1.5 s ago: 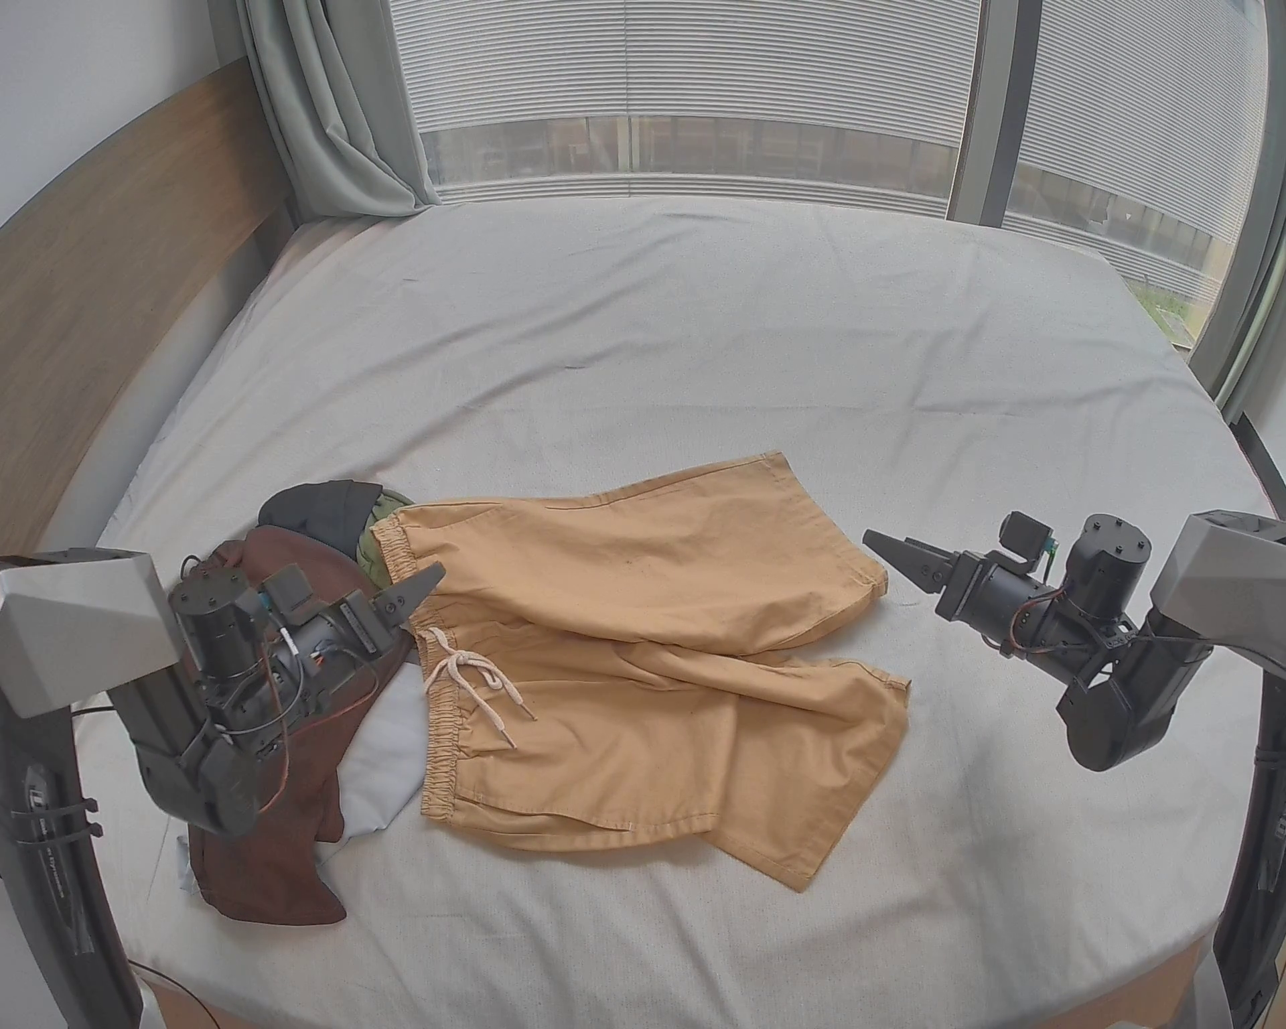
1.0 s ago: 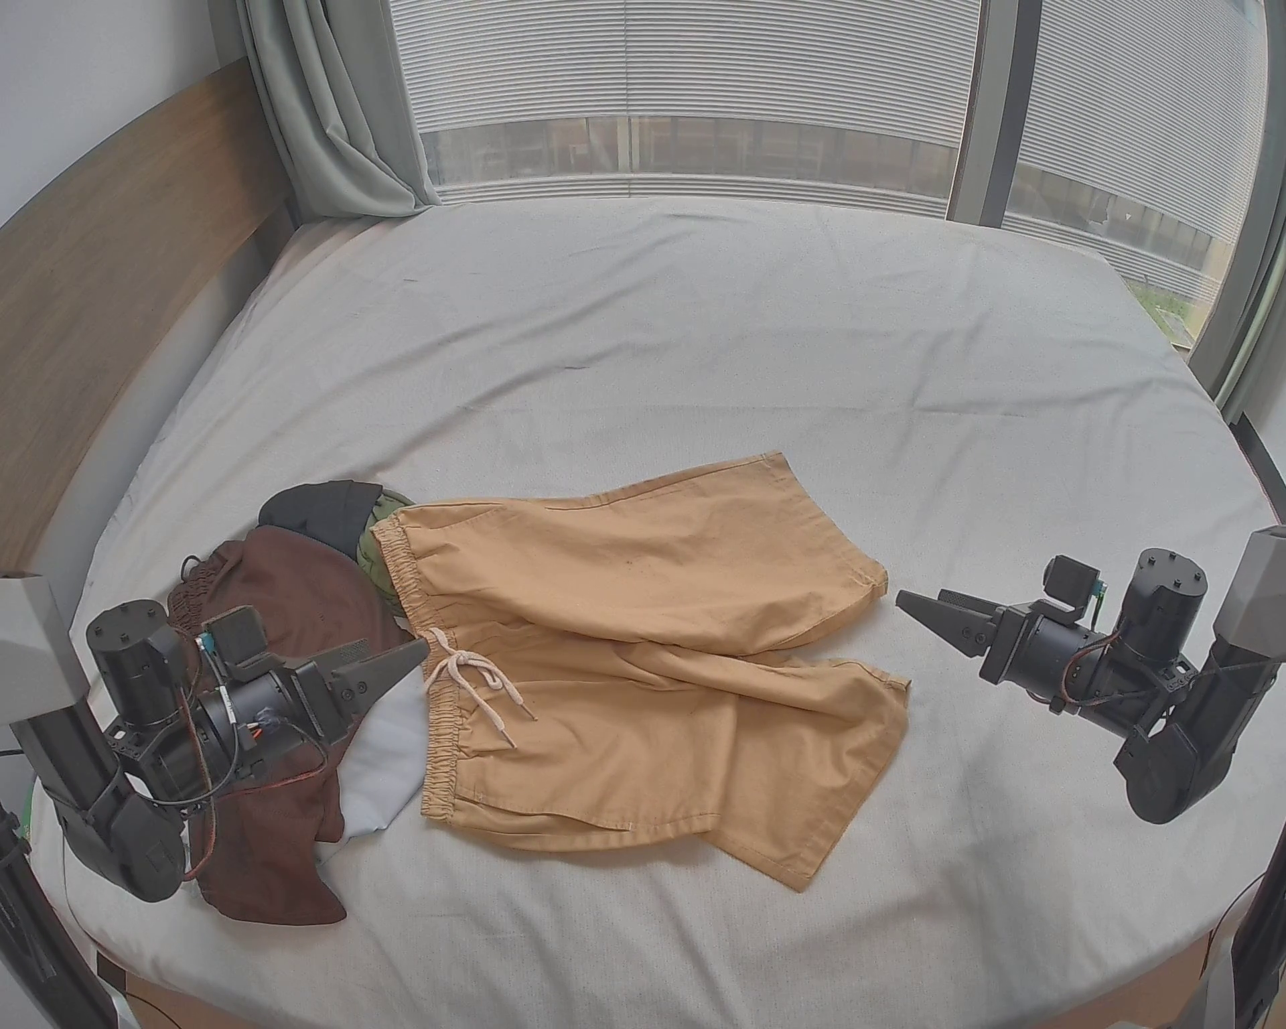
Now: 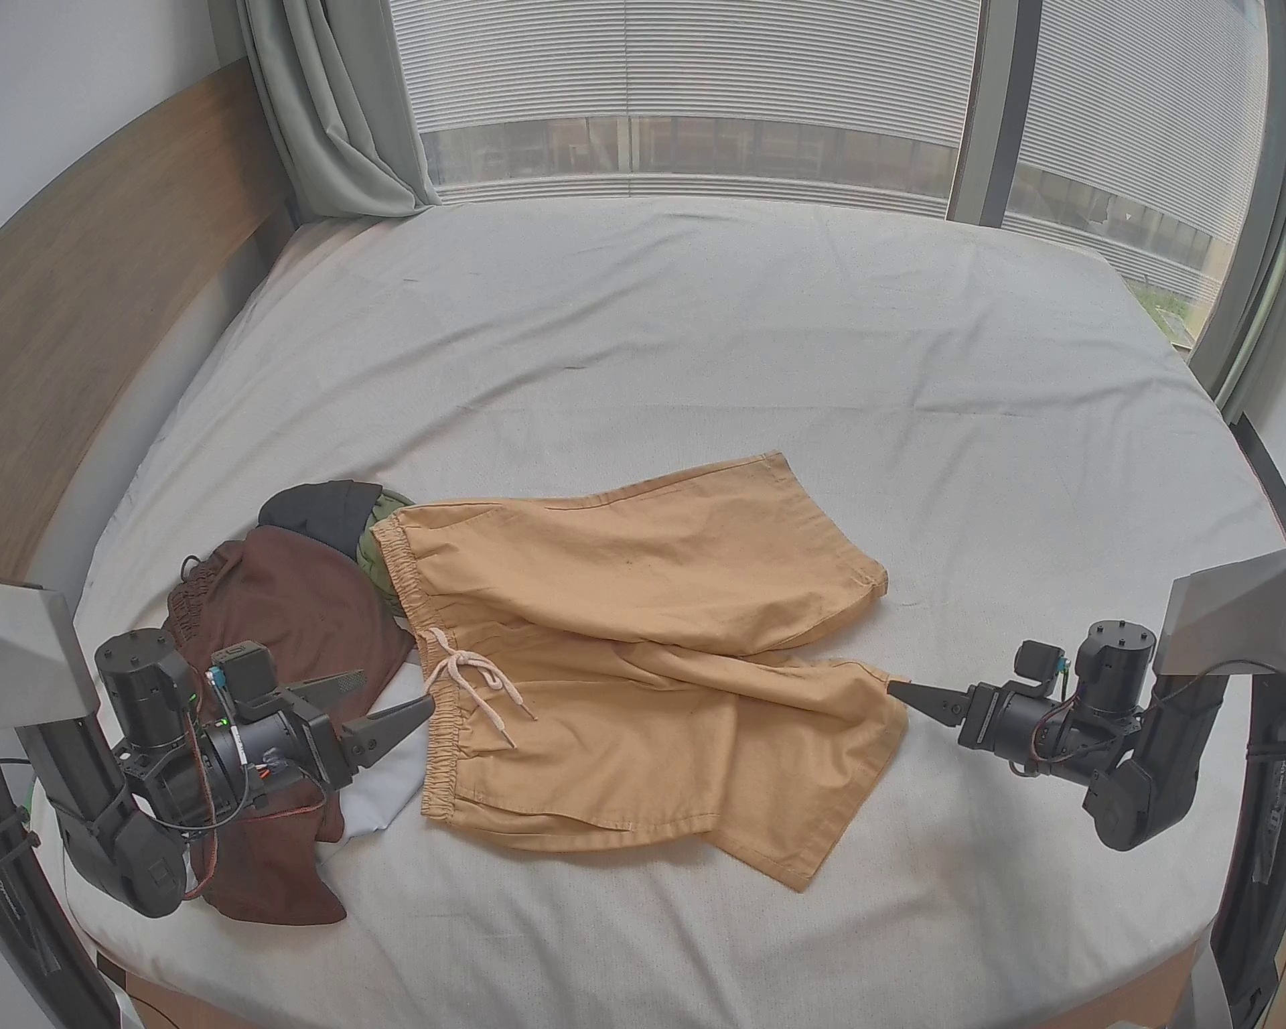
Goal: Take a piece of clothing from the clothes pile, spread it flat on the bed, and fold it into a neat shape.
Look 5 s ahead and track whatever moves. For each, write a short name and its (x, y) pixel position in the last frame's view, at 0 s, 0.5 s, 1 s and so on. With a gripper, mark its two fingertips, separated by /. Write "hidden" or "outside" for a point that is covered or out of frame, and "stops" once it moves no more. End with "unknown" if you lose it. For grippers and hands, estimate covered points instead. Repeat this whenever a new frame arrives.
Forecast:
robot's right gripper: (893, 682)/(934, 691) (867, 715)/(907, 731) (853, 686)/(887, 714) (874, 648)/(906, 678) (891, 674)/(893, 675) (908, 639)/(910, 641) (900, 618)/(901, 620) (894, 602)/(910, 616) (873, 689)/(917, 690) (853, 758)/(900, 750) (835, 819)/(882, 801)

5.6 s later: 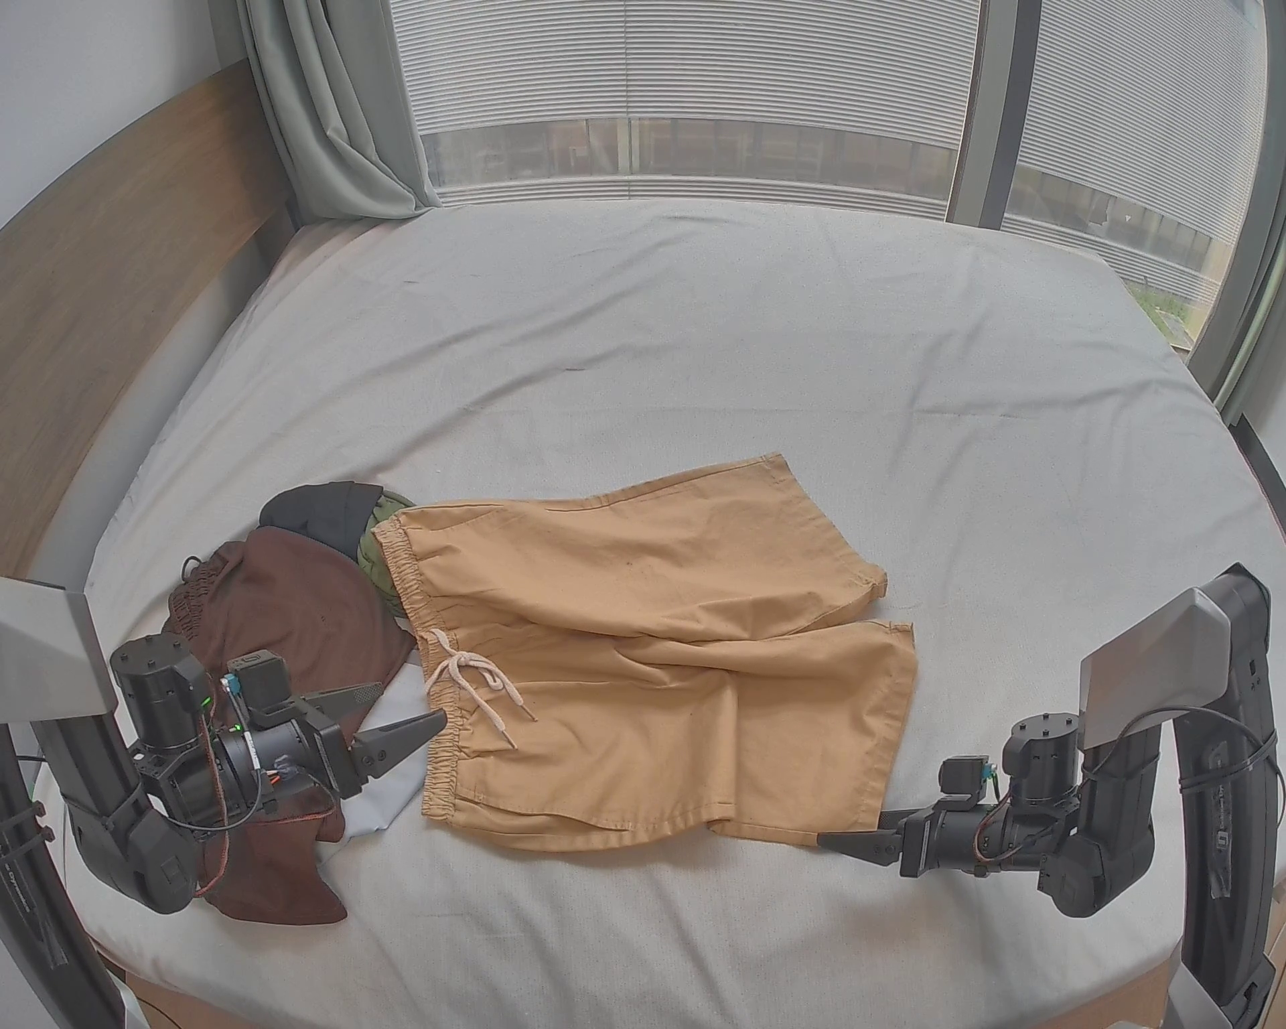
tan drawstring shorts: (657, 661) (657, 661) (662, 663) (663, 663) (663, 663) (663, 663) (663, 664) (663, 665) (662, 683) (661, 697) (661, 699)
robot's left gripper: (382, 690)/(442, 719) (383, 693)/(443, 721) (384, 705)/(443, 731) (380, 736)/(437, 757) (394, 784)/(449, 801) (421, 807)/(475, 815) (427, 804)/(482, 811) (453, 813)/(457, 813) (425, 842)/(429, 843) (420, 875)/(424, 877) (407, 862)/(438, 874)
robot's right gripper: (821, 840)/(868, 822) (846, 824)/(849, 823) (883, 815)/(886, 815) (897, 805)/(899, 804) (895, 804)/(898, 803) (893, 804)/(896, 803) (893, 805)/(896, 804) (895, 810)/(898, 809) (906, 835)/(909, 834) (915, 857)/(918, 855) (898, 863)/(933, 845)

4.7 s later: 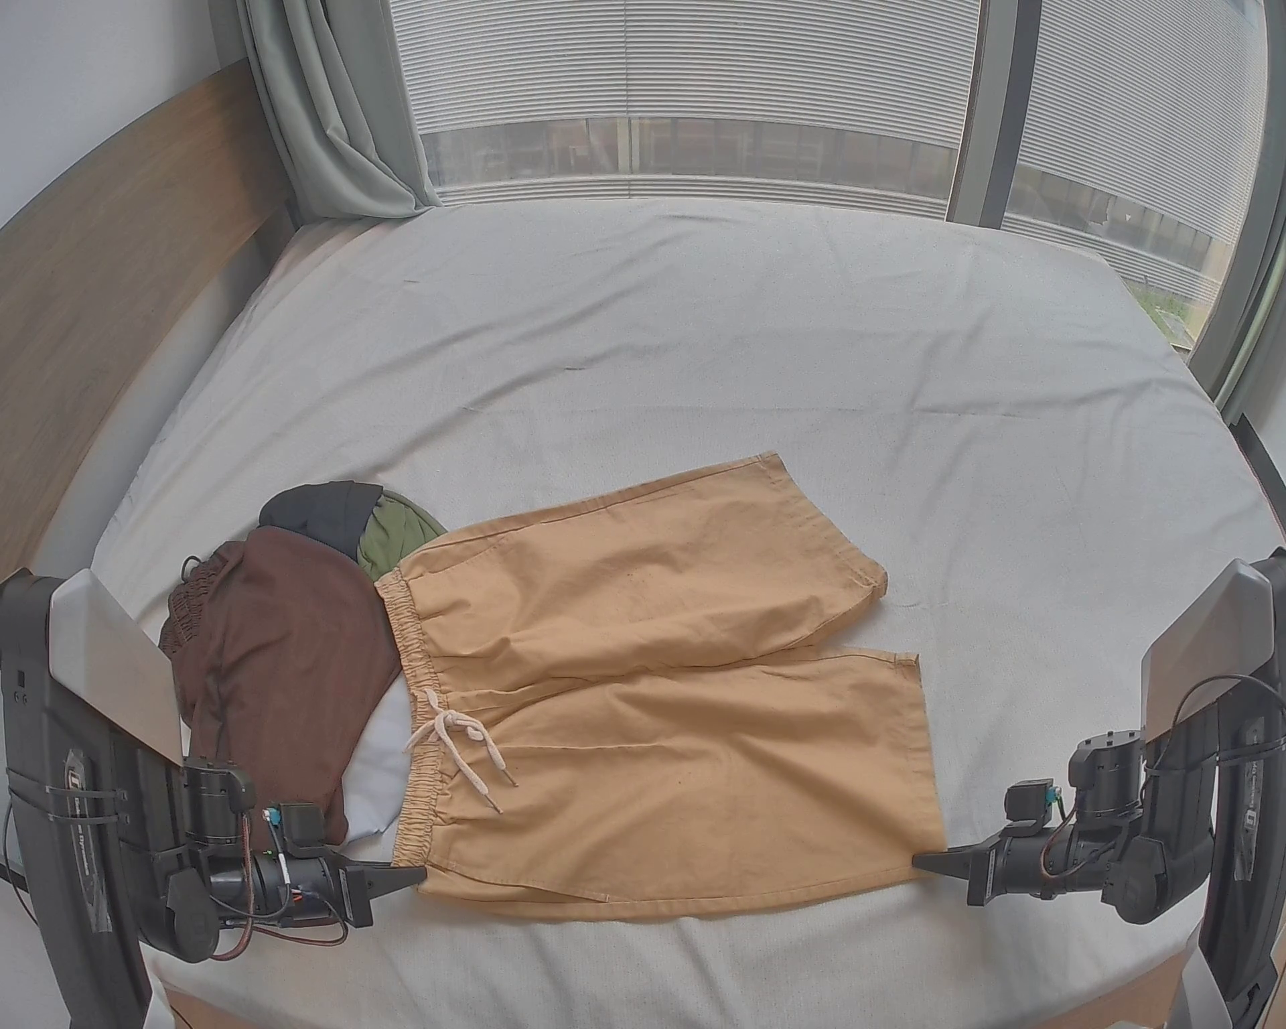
tan drawstring shorts: (661, 699) (661, 699) (661, 699) (661, 699) (661, 699) (663, 711) (663, 712) (662, 694) (661, 675) (660, 661) (655, 642)
robot's left gripper: (419, 874)/(423, 876) (397, 858)/(451, 879) (414, 862)/(439, 871) (425, 867)/(429, 869) (425, 871)/(429, 873) (412, 895)/(416, 897) (409, 888)/(413, 890) (426, 809)/(429, 809) (427, 768)/(430, 768) (420, 736)/(423, 736) (417, 718)/(420, 718)
robot's right gripper: (916, 858)/(919, 856) (890, 866)/(938, 842) (888, 869)/(936, 844) (885, 873)/(933, 847) (911, 864)/(914, 863) (923, 884)/(926, 882) (922, 872)/(925, 870) (922, 782)/(924, 781) (928, 739)/(930, 738) (934, 719)/(936, 718) (924, 673)/(926, 672)

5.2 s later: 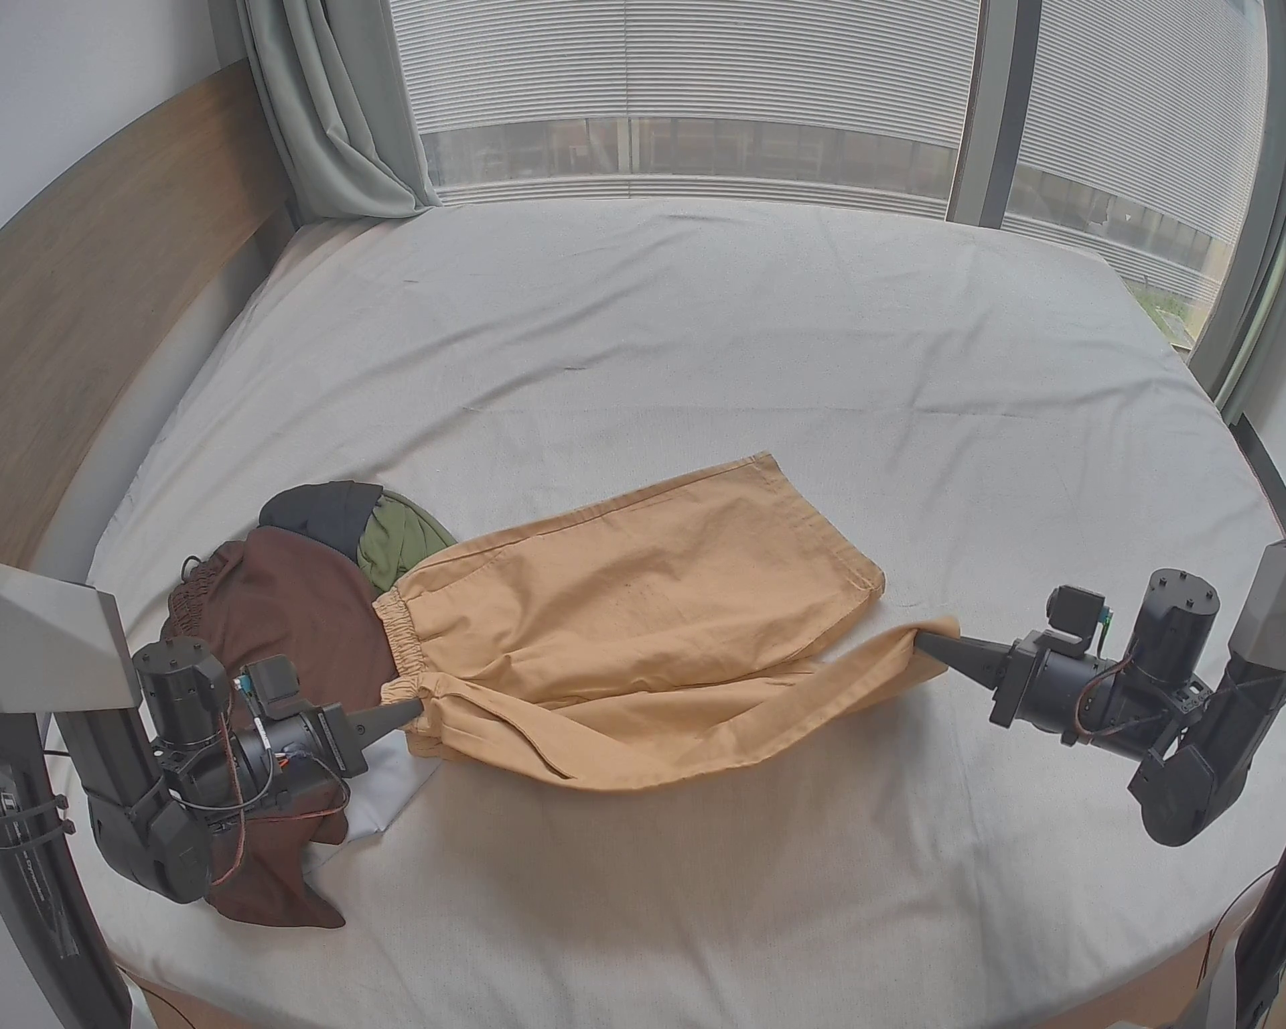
tan drawstring shorts: (653, 633) (651, 619) (650, 606) (653, 598) (650, 588) (646, 591) (640, 593) stops
robot's left gripper: (415, 708)/(419, 707) (410, 684)/(414, 682) (406, 667)/(410, 665) (396, 637)/(400, 634) (395, 616)/(399, 613) (399, 613)/(403, 610) (381, 617)/(411, 592) (360, 613)/(408, 573) (386, 617)/(432, 580) (414, 641)/(462, 622) (400, 643)/(451, 640)
robot's right gripper: (919, 636)/(921, 635) (912, 551)/(914, 551) (899, 508)/(901, 508) (878, 464)/(880, 465) (850, 444)/(852, 445) (830, 452)/(832, 453) (817, 448)/(833, 455) (785, 468)/(828, 485) (799, 510)/(839, 525) (811, 569)/(846, 588) (804, 613)/(841, 633)

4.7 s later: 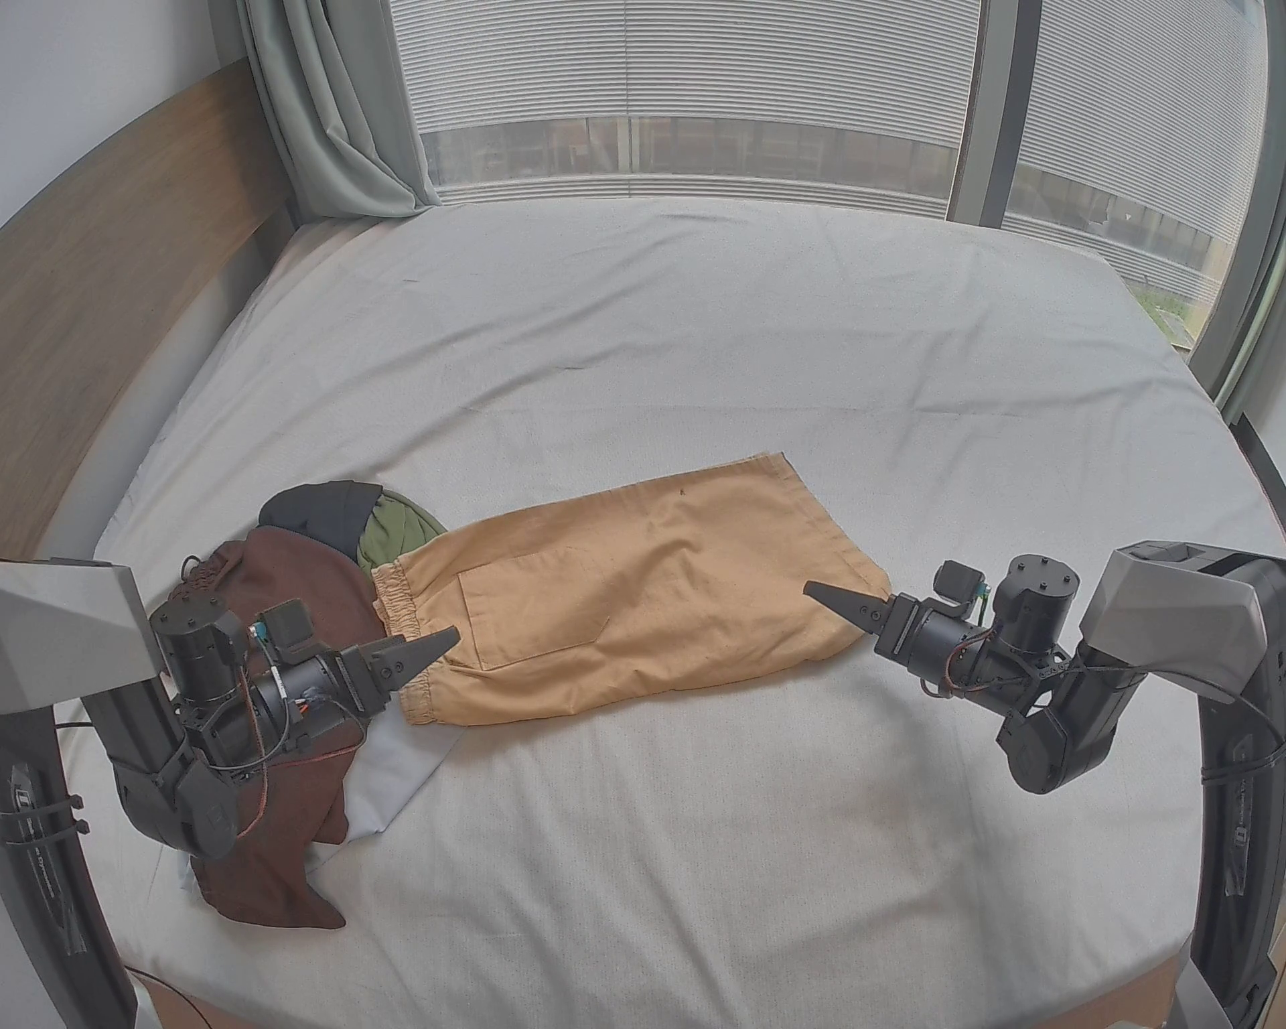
tan drawstring shorts: (635, 593) (635, 593) (635, 593) (635, 593) (635, 593) (636, 595) (639, 599) (677, 640) (703, 670) (715, 684) (725, 695)
robot's right gripper: (810, 584)/(845, 603) (802, 631)/(841, 649) (781, 636)/(823, 656) (740, 607)/(779, 636) (736, 611)/(774, 641) (754, 633)/(757, 635) (766, 647)/(768, 649) (799, 685)/(802, 686) (860, 756)/(864, 756) (845, 760)/(876, 765) (826, 807)/(888, 804)

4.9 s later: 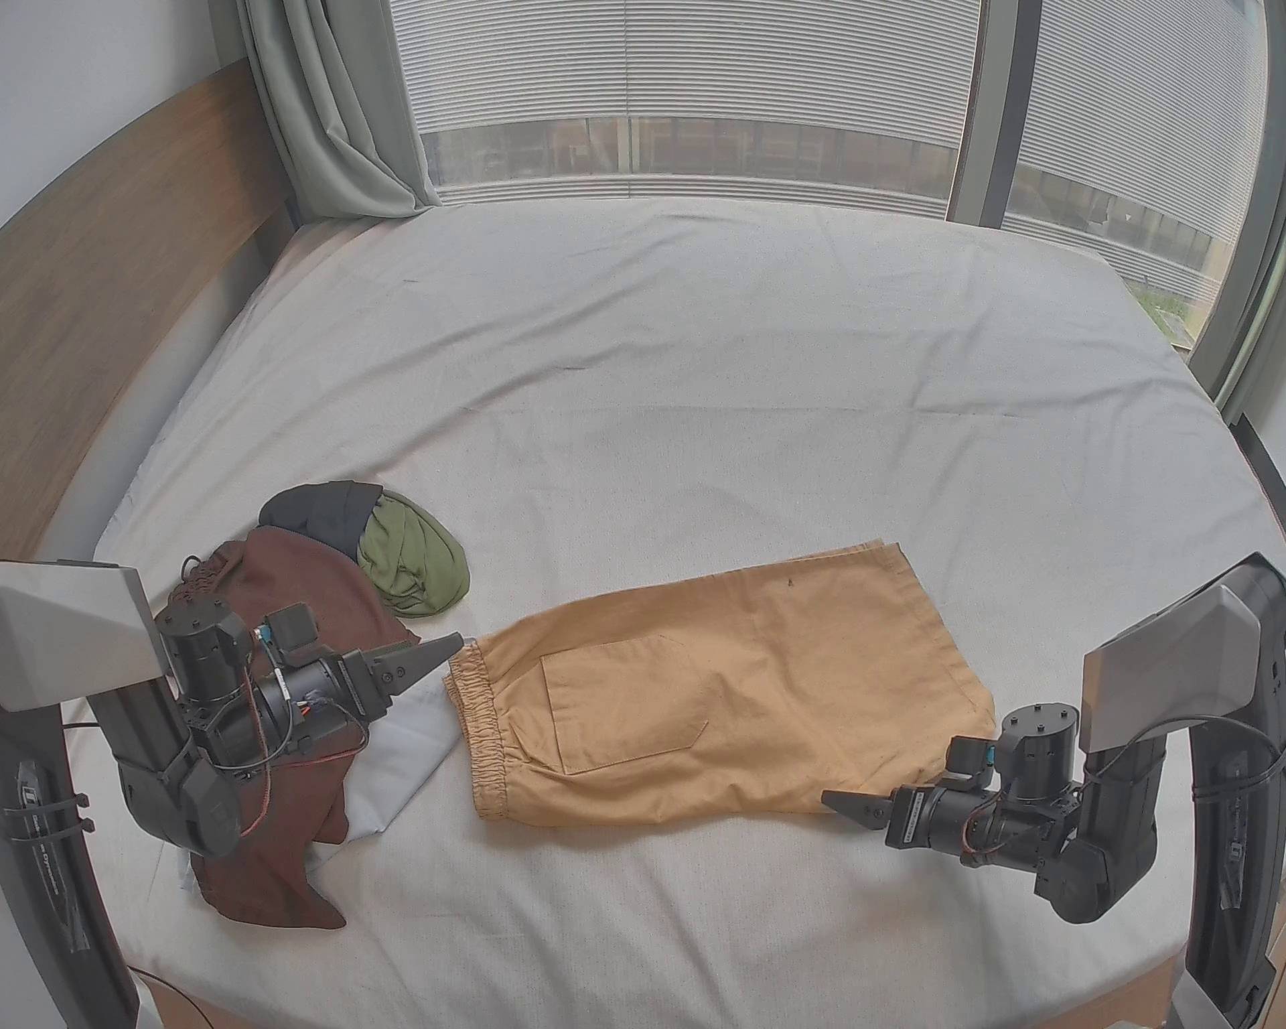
robot's left gripper: (412, 647)/(460, 644) (423, 658)/(471, 656) (431, 679)/(480, 678) (448, 706)/(498, 705) (460, 738)/(509, 736) (470, 748)/(519, 739) (484, 751)/(534, 728) (487, 746)/(540, 723) (505, 730)/(513, 727) (499, 723)/(506, 720) (485, 737)/(491, 734)
robot's right gripper: (826, 793)/(888, 794) (822, 848)/(878, 831) (842, 761)/(891, 746) (851, 743)/(898, 730) (846, 754)/(894, 741) (845, 760)/(893, 747) (844, 763)/(892, 751) stops

